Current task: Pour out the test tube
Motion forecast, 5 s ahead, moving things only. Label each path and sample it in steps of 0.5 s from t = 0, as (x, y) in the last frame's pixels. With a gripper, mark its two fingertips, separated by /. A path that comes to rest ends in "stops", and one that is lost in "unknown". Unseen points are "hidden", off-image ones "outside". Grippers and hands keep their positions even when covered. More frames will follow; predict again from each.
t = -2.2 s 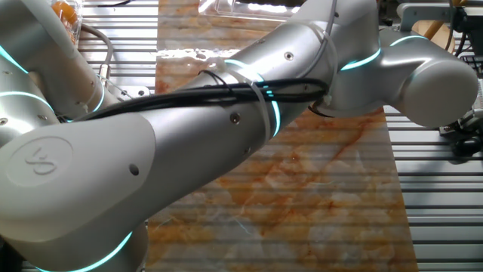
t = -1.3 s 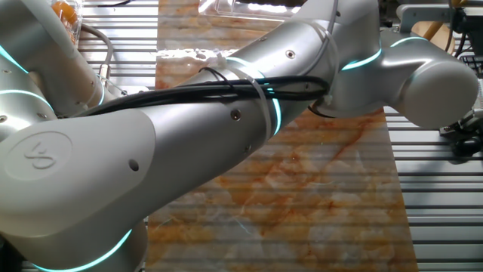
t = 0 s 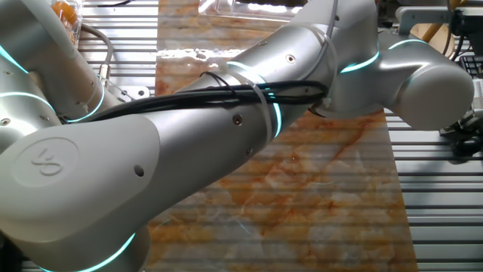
clear glass test tube: hidden hidden hidden hidden hidden (364, 23) (363, 18) (362, 13) (358, 10) (353, 7) (347, 5)
gripper: (347, 21)/(353, 21) (348, 20)/(353, 20) (352, 18)/(357, 17) (354, 18)/(359, 18) (355, 18)/(361, 18) (356, 19)/(362, 19) (355, 18)/(361, 18) (355, 14)/(360, 14) (352, 12)/(358, 12) (346, 12)/(352, 12) (341, 11)/(347, 11)

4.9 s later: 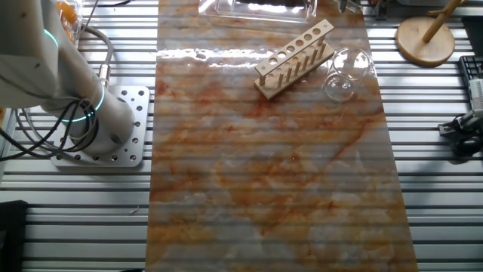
clear glass test tube: (349, 5) (340, 3) (334, 5) (328, 8) (322, 11) (320, 13) (317, 15) (314, 18) (312, 20) stops
gripper: (343, 11)/(349, 11) (338, 9)/(344, 8) (334, 10)/(340, 9) (327, 12)/(333, 11) (323, 16)/(328, 15) (321, 19)/(327, 17) (320, 19)/(326, 18) (317, 22)/(323, 21) (310, 27)/(315, 26) stops

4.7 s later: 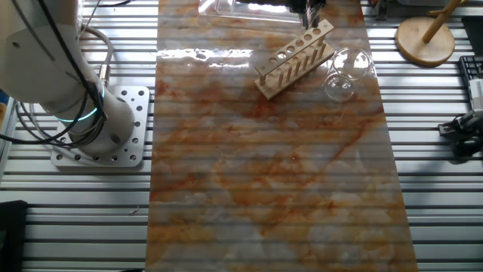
clear glass test tube: (310, 22) (310, 23) (310, 24) (310, 25) (309, 25) (309, 26) (309, 28) (308, 30) (308, 31) stops

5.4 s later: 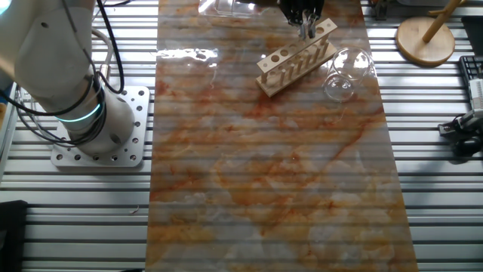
clear glass test tube: (306, 35) (305, 36) (305, 37) (304, 38) (303, 40) (303, 44) stops
gripper: (306, 38)/(311, 37) (305, 39)/(310, 39) (304, 40)/(309, 39) (304, 40)/(309, 39) (302, 40)/(310, 39) (301, 40)/(311, 39) (295, 38)/(316, 34) (294, 34)/(317, 30) (294, 26)/(317, 21) (298, 23)/(322, 18) (305, 23)/(330, 17)

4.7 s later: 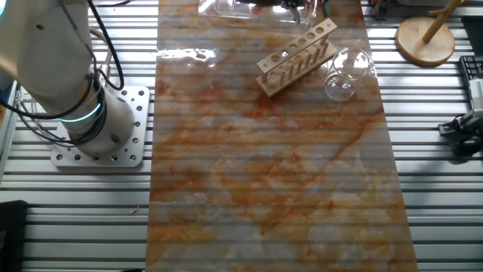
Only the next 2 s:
gripper: (301, 22)/(325, 17) (308, 22)/(334, 16) (315, 25)/(333, 20) (325, 30)/(326, 29) (324, 36)/(324, 36)

